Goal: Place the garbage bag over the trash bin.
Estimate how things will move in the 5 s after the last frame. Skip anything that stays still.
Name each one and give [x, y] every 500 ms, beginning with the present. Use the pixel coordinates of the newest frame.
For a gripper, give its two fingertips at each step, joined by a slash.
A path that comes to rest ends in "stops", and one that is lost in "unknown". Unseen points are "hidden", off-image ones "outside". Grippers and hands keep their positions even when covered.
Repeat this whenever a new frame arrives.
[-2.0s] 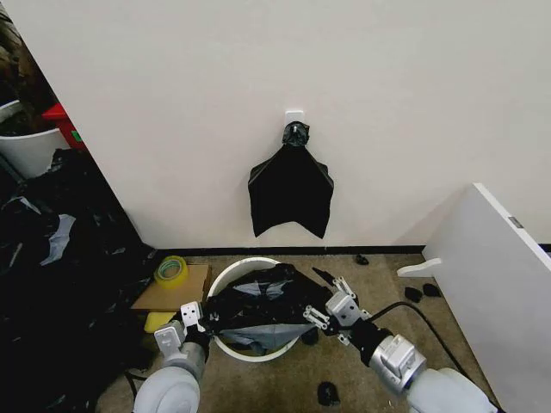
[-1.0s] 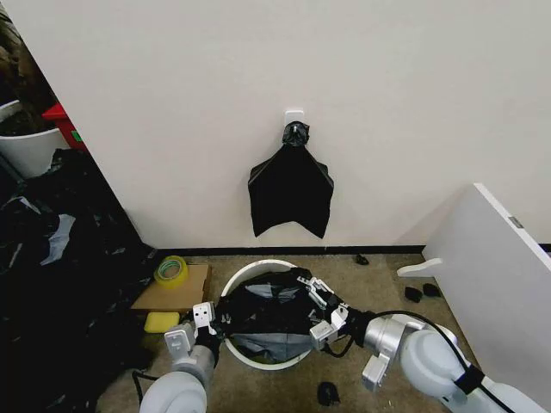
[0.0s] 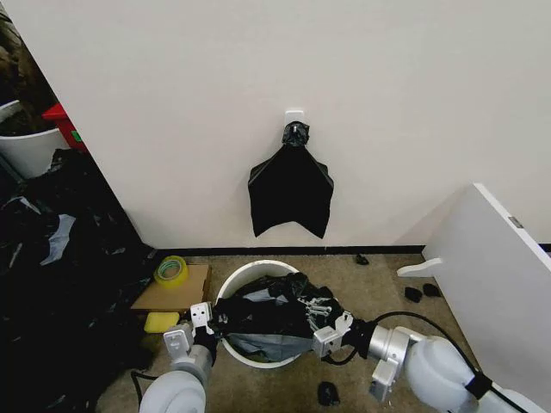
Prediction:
black garbage bag: [275, 315] [280, 310] [286, 311] [298, 313] [296, 321] [290, 315] [281, 307] stops
white trash bin: [267, 312] [271, 320] [275, 331] [282, 332] [282, 329] [279, 322] [272, 312] stops
robot's left gripper: [227, 307]/[227, 307] [221, 308]/[221, 308] [236, 306]/[237, 306] [246, 301]/[246, 301] [249, 292]/[250, 293] [252, 294]/[252, 294] [231, 288]/[231, 288] [228, 288]/[228, 288] [226, 294]/[226, 294] [227, 299]/[227, 299] [232, 301]/[233, 301]
robot's right gripper: [290, 299]/[290, 299] [282, 274]/[281, 274] [298, 254]/[298, 255] [323, 260]/[323, 260] [316, 289]/[316, 289] [318, 290]/[318, 290] [325, 268]/[312, 277] [345, 257]/[321, 265] [307, 283]/[284, 318] [291, 321]/[277, 363] [280, 350]/[276, 367]

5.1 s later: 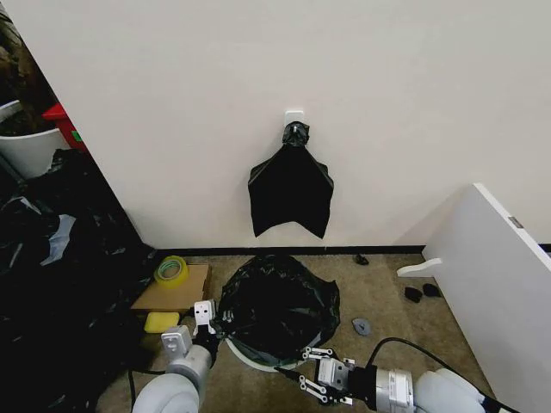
black garbage bag: [278, 307] [276, 308] [266, 303] [269, 305] [269, 304] [253, 290] [245, 282] [255, 289] [261, 292] [265, 293] [271, 289]
white trash bin: [273, 313] [273, 310] [276, 300] [278, 305] [274, 302] [257, 289] [249, 282] [261, 288] [267, 291] stops
robot's left gripper: [233, 302]/[233, 301] [235, 299]/[235, 299] [235, 298]/[235, 298] [233, 301]/[233, 301] [233, 305]/[233, 304] [216, 293]/[216, 293] [209, 288]/[210, 288] [220, 289]/[220, 289] [226, 291]/[226, 291] stops
robot's right gripper: [280, 355]/[277, 369] [279, 367]/[279, 367] [271, 381]/[271, 382] [293, 372]/[293, 372] [300, 359]/[300, 360] [305, 337]/[297, 360] [325, 296]/[300, 325] [314, 285]/[283, 305] [309, 286]/[293, 295] [306, 290]/[306, 291] [323, 273]/[323, 274]

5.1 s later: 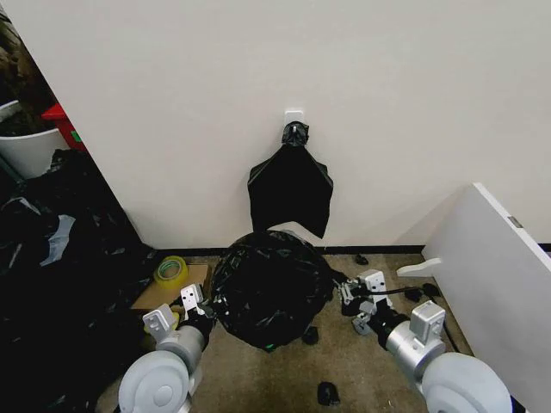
black garbage bag: [272, 288] [281, 290] [274, 290] [271, 293] [286, 303] [289, 309] [290, 311] [290, 312] [291, 313] [292, 313] [284, 306]
white trash bin: [268, 291] [278, 293] [271, 292] [269, 294] [285, 304] [288, 310] [289, 312] [289, 313] [290, 313] [290, 314] [283, 307]
robot's left gripper: [227, 291]/[227, 290] [236, 290]/[236, 290] [232, 289]/[232, 289] [227, 288]/[227, 288] [241, 284]/[241, 284] [245, 285]/[245, 285] [247, 285]/[247, 285] [246, 286]/[246, 286] [249, 287]/[249, 287] [251, 289]/[251, 289] [245, 287]/[246, 287]
robot's right gripper: [327, 271]/[326, 271] [336, 272]/[336, 272] [342, 273]/[336, 274] [361, 262]/[342, 263] [351, 255]/[334, 257] [343, 247]/[328, 246] [327, 256]/[317, 258] [317, 258]/[316, 259] [316, 257]/[316, 257] [322, 268]/[322, 268] [340, 247]/[331, 248]

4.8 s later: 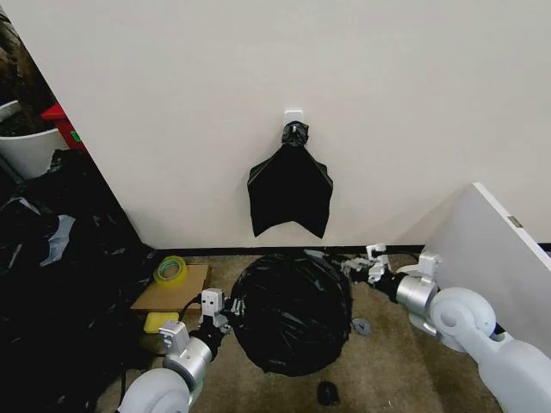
black garbage bag: [292, 313] [273, 295] [274, 295] [270, 296] [270, 297] [272, 297] [274, 297] [275, 298] [275, 299] [278, 298] [283, 301]
white trash bin: [290, 314] [272, 297] [275, 297] [270, 297] [270, 297] [271, 298] [273, 299] [275, 299] [274, 299] [277, 299] [283, 303]
robot's left gripper: [248, 286]/[248, 286] [234, 286]/[235, 286] [239, 303]/[239, 303] [233, 299]/[233, 299] [228, 291]/[228, 291] [229, 289]/[229, 289] [232, 289]/[232, 289] [232, 289]/[232, 289] [231, 290]/[231, 290] [234, 289]/[234, 289] [237, 290]/[237, 290]
robot's right gripper: [329, 259]/[325, 260] [359, 241]/[342, 239] [339, 254]/[313, 257] [312, 288]/[300, 291] [269, 299]/[269, 299] [272, 298]/[271, 298] [260, 295]/[260, 295] [270, 291]/[270, 291] [263, 284]/[263, 284] [273, 286]/[273, 286] [270, 285]/[269, 285]

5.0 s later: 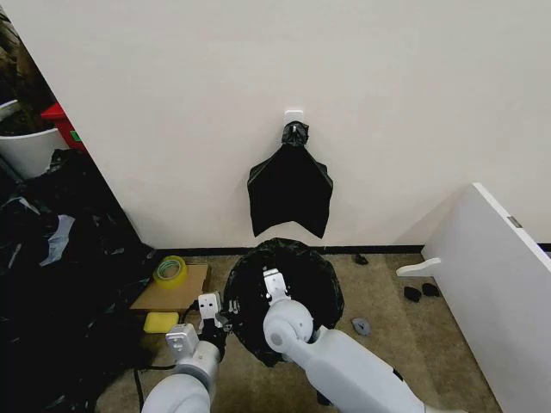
black garbage bag: [283, 301] [284, 304] [286, 306] [280, 304] [264, 293] [261, 291] [265, 294] [268, 297] stops
white trash bin: [283, 303] [285, 305] [287, 308] [284, 305] [265, 294] [263, 293] [266, 295] stops
robot's left gripper: [237, 290]/[237, 290] [241, 291]/[241, 291] [242, 291]/[243, 291] [242, 292]/[242, 292] [226, 290]/[226, 290] [225, 295]/[225, 295] [228, 298]/[228, 298] [232, 298]/[232, 298] [233, 297]/[233, 297] [233, 297]/[234, 297] [234, 302]/[234, 302]
robot's right gripper: [270, 285]/[269, 285] [271, 283]/[271, 283] [270, 289]/[269, 289] [267, 295]/[267, 295] [267, 286]/[258, 288] [308, 282]/[282, 288] [330, 278]/[299, 285] [318, 284]/[305, 287] [316, 282]/[316, 282] [329, 278]/[329, 278] [331, 276]/[327, 276]

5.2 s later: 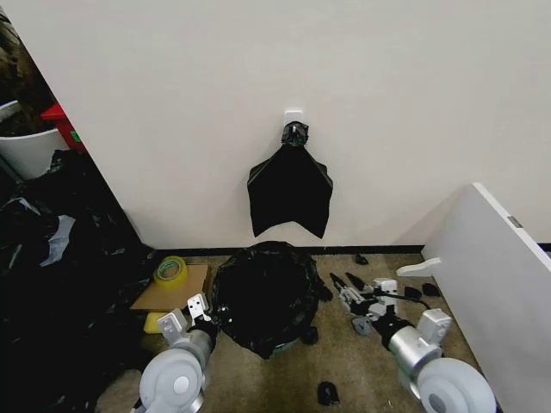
robot's left gripper: [229, 302]/[229, 302] [230, 302]/[230, 302] [232, 304]/[233, 304] [234, 306]/[234, 306] [235, 306]/[235, 306] [237, 307]/[237, 307] [238, 307]/[238, 307] [233, 304]/[233, 304] [228, 299]/[228, 299] [225, 294]/[235, 287] [210, 295]/[235, 281]
robot's right gripper: [342, 275]/[331, 276] [350, 320]/[324, 318] [319, 348]/[293, 350] [311, 344]/[286, 344] [311, 345]/[286, 342] [320, 345]/[295, 342] [327, 345]/[302, 342] [332, 346]/[304, 346] [339, 331]/[311, 330] [338, 329]/[311, 328] [341, 328]/[313, 325]

